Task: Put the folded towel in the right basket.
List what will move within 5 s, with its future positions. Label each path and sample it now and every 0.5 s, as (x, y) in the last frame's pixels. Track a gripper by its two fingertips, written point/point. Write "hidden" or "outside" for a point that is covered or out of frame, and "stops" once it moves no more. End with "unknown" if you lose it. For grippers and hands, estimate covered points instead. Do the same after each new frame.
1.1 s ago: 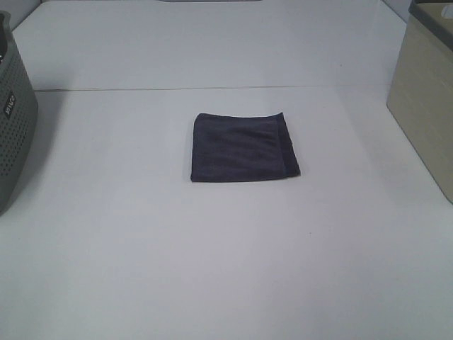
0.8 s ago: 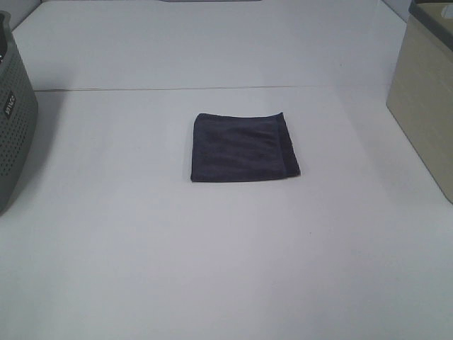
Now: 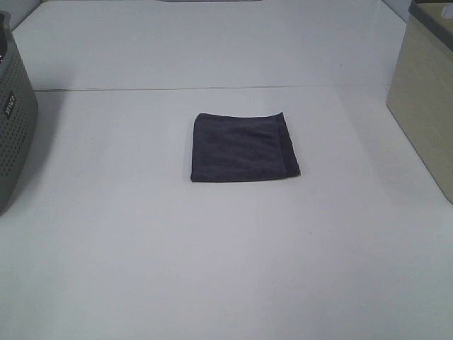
dark folded towel: (243, 147) (243, 147) (243, 147) (243, 147) (243, 147) (243, 147) (243, 147) (243, 147) (243, 147) (237, 147) (219, 148)
black robot gripper: outside outside outside outside outside outside outside outside (275, 102)/(324, 121) (266, 135)/(310, 148) (235, 138)/(270, 150)

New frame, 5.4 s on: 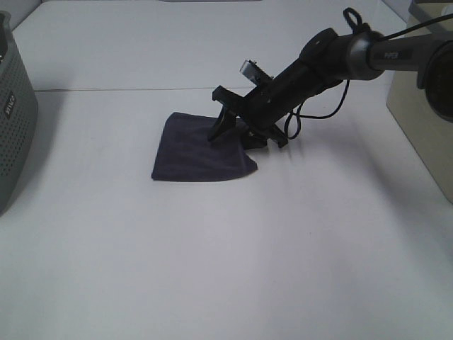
dark folded towel: (205, 148) (246, 94) (288, 41) (434, 7) hidden hidden hidden hidden hidden hidden hidden

